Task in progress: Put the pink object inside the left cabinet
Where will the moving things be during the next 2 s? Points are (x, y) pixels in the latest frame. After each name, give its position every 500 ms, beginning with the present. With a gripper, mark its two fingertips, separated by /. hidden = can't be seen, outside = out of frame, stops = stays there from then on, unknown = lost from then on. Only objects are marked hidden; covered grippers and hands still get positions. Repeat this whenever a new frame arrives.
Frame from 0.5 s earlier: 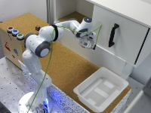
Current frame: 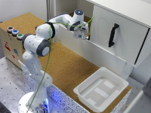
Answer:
robot gripper: (78, 36)/(82, 37) (80, 27)/(82, 29) (84, 23)/(88, 25) (81, 22)/(86, 25) (78, 21)/(84, 25)

